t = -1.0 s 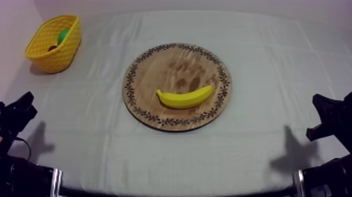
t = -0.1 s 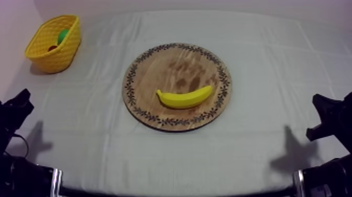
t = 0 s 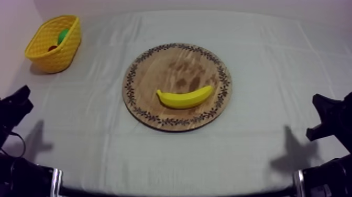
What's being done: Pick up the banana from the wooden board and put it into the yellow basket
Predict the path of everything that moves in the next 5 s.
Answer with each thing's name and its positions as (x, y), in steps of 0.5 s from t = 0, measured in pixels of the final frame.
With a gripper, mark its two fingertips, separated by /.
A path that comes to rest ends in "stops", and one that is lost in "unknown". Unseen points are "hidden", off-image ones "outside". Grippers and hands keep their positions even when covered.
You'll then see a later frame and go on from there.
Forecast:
yellow banana: (185, 99) (185, 99) (185, 99) (185, 99) (185, 99) (185, 99) (185, 99) (185, 99) (183, 98) (168, 85) (115, 37)
robot's left gripper: (27, 93)/(27, 93) (23, 55)/(23, 55) (48, 16)/(48, 16) (108, 22)/(108, 22) (150, 43)/(151, 45) (156, 48)/(168, 72) (171, 68)/(181, 95) (176, 85)/(184, 109) (177, 94)/(182, 112) (167, 85)/(171, 94) (105, 26)/(112, 32)

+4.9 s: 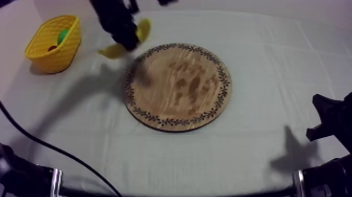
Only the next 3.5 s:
yellow banana: (129, 43) (60, 9) (50, 28) (53, 48) hidden hidden hidden hidden
robot's left gripper: (121, 42)/(127, 49) outside (37, 14)/(44, 16) (25, 16)/(42, 18) (3, 11)/(12, 8) outside (14, 62)/(14, 62) (38, 103)/(38, 103)

